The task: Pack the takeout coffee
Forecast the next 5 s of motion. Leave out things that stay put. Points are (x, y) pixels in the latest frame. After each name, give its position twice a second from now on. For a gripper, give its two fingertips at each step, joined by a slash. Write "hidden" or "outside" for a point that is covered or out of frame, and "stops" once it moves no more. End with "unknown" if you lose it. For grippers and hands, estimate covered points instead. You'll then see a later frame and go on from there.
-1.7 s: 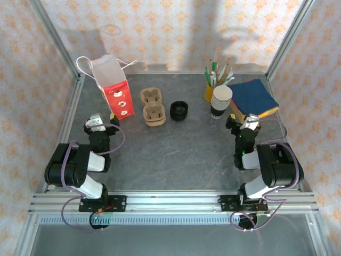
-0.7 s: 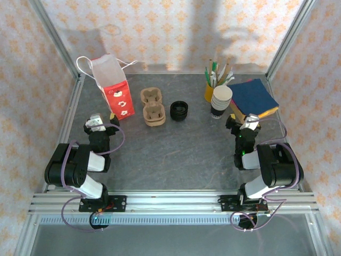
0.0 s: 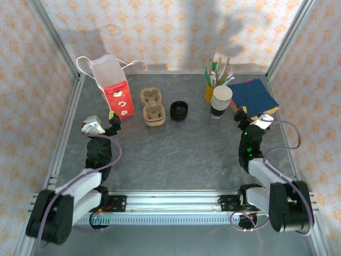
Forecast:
green paper cup: (221, 97) (221, 97) (221, 97) (221, 97) (221, 97) (221, 96) (218, 95) (214, 95) (209, 95) (187, 130) (180, 138)
robot's left gripper: (91, 117)/(110, 111) (92, 113)/(108, 103) (98, 110)/(115, 101) (101, 111)/(117, 104) (101, 113)/(118, 105) (101, 112)/(117, 104) (101, 111)/(117, 103) (100, 109)/(116, 101) (102, 107)/(119, 99) stops
robot's right gripper: (246, 108)/(262, 119) (234, 87)/(249, 98) (228, 93)/(239, 99) (227, 95)/(233, 98) (227, 96)/(232, 98) (228, 96)/(231, 97) (230, 93)/(230, 93) (236, 81)/(236, 81) (223, 92)/(223, 92) (198, 124)/(198, 124) (190, 132)/(190, 132)

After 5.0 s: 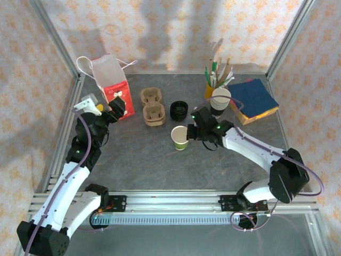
robot's right gripper: (190, 132)/(190, 132) (187, 133)/(189, 133) (186, 118)/(195, 119) (188, 101)/(197, 104) (183, 104)/(191, 107) (184, 108)/(190, 111) (183, 108)/(188, 110) (183, 109)/(188, 111) (183, 109)/(187, 110) stops

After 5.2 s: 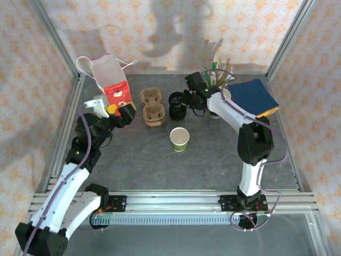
black plastic lid: (177, 100) (173, 106) (169, 114) (168, 111) (168, 109) (162, 106) (157, 108) (159, 111) (162, 112) stops
robot's left gripper: (115, 105)/(131, 103) (143, 109)/(154, 103) (156, 111)/(165, 107) (163, 113)/(167, 111) (165, 110)/(167, 109) (161, 109)/(163, 108) (151, 111)/(152, 108) (159, 115)/(159, 111) (159, 116)/(160, 113) stops
robot's right gripper: (185, 103)/(186, 103) (181, 108)/(182, 108) (175, 115)/(176, 115) (175, 112)/(175, 112) (173, 107)/(179, 108) (180, 100)/(195, 96) (176, 118)/(186, 104) (169, 121)/(174, 109) (170, 119)/(175, 108) (172, 118)/(174, 110) (171, 119)/(173, 113)

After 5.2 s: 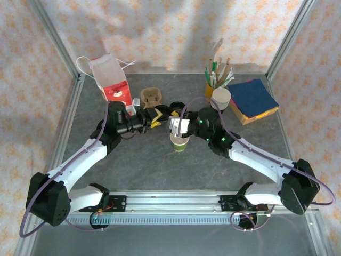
black plastic lid: (163, 113) (163, 113) (163, 113) (163, 113) (163, 113) (166, 112) (176, 114) (182, 124) (181, 131) (181, 136) (182, 135)
robot's left gripper: (161, 117)/(162, 114) (161, 117)/(162, 114) (161, 117)/(162, 114) (161, 117)/(162, 114) (155, 118)/(159, 106) (133, 107)/(141, 97) (134, 110)/(144, 101) (139, 113)/(148, 104) (141, 113)/(149, 104) stops
robot's right gripper: (171, 119)/(172, 114) (172, 120)/(173, 114) (173, 120)/(173, 114) (173, 117)/(174, 115) (173, 118)/(173, 118) (173, 118)/(173, 118) (183, 118)/(183, 118) (189, 140)/(189, 140) (187, 139)/(187, 139) (187, 140)/(187, 141) (186, 141)/(188, 143)

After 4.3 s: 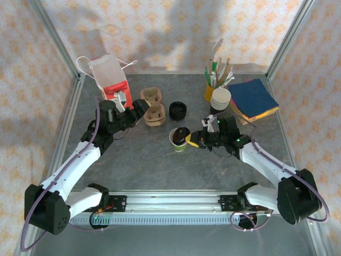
robot's left gripper: (142, 113)/(149, 104) (143, 113)/(150, 105) (143, 114)/(150, 105) (142, 115)/(150, 106) (141, 115)/(150, 106) (142, 116)/(150, 107) (142, 117)/(150, 108) (142, 117)/(150, 108) (142, 118)/(151, 109) (161, 128)/(170, 125) (168, 132)/(176, 130)
robot's right gripper: (187, 140)/(187, 140) (186, 141)/(188, 143) (188, 142)/(191, 145) (191, 135)/(196, 137) (190, 131)/(195, 133) (186, 132)/(191, 134) (183, 132)/(188, 134) (182, 131)/(187, 133) (181, 129)/(186, 131) (188, 126)/(195, 128) (190, 128)/(196, 131)

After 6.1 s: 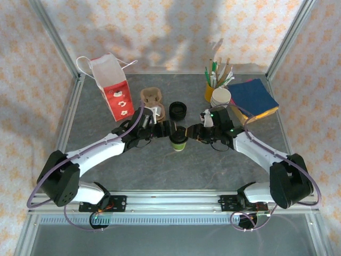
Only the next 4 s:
robot's left gripper: (164, 129)/(175, 127) (166, 132)/(175, 130) (167, 132)/(175, 130) (168, 132)/(175, 131) (168, 130)/(175, 129) (163, 125)/(173, 124) (139, 114)/(151, 110) (131, 113)/(148, 110) (131, 114)/(148, 111)
robot's right gripper: (186, 134)/(192, 136) (185, 133)/(191, 136) (185, 132)/(191, 134) (185, 132)/(191, 135) (185, 131)/(192, 133) (186, 124)/(197, 128) (181, 118)/(195, 121) (173, 131)/(191, 131) (173, 133)/(189, 132)

